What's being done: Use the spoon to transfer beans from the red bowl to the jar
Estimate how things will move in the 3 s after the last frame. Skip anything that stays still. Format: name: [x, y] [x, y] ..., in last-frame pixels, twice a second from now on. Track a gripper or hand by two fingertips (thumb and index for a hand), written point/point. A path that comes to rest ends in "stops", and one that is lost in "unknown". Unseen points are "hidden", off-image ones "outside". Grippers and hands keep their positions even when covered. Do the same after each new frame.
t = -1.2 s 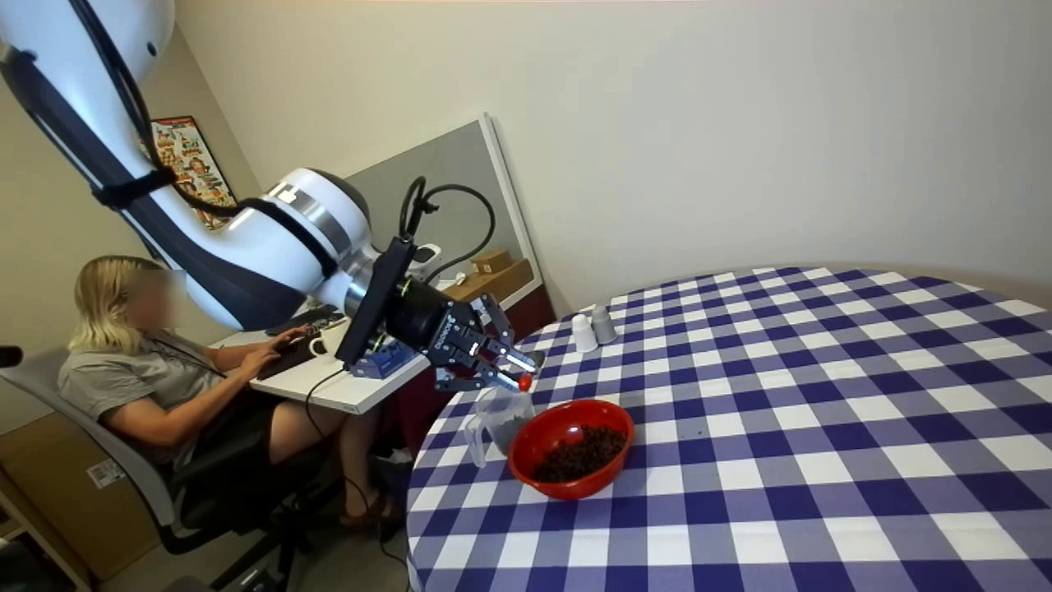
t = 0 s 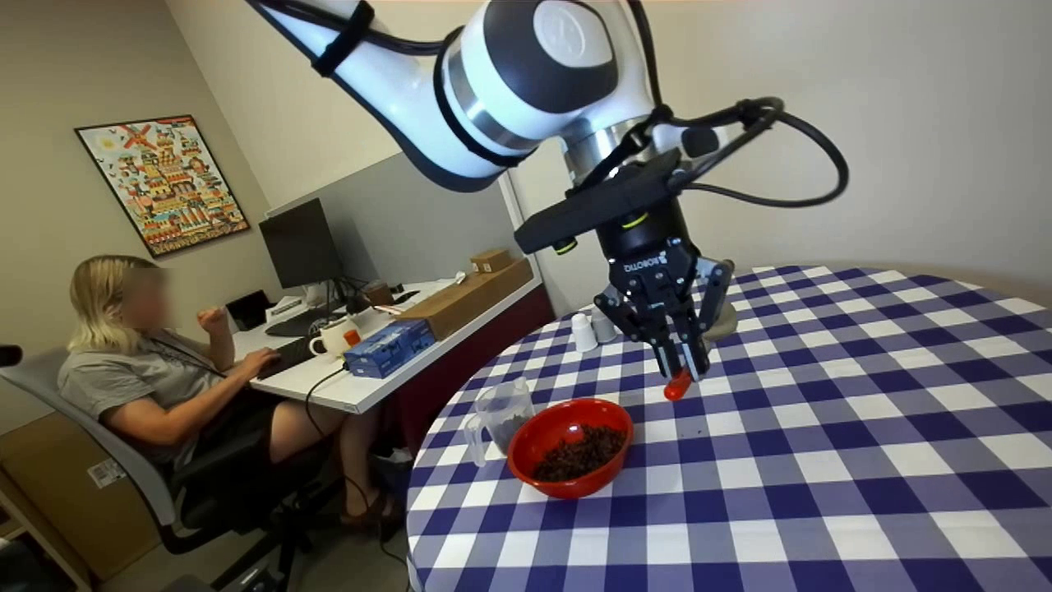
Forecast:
red-handled metal spoon: [700, 345] [737, 409] [773, 472] [799, 511] [803, 501] stops
human hand on the left: [210, 312]/[222, 309] [198, 315]/[204, 308] [186, 317]/[186, 307] [178, 319]/[174, 306] stops
gripper: [698, 379]/[680, 381] [742, 460]/[722, 456] [791, 537]/[768, 530] [811, 577]/[787, 570] [836, 575]/[760, 554] [743, 363]/[662, 353] [665, 244]/[593, 258]

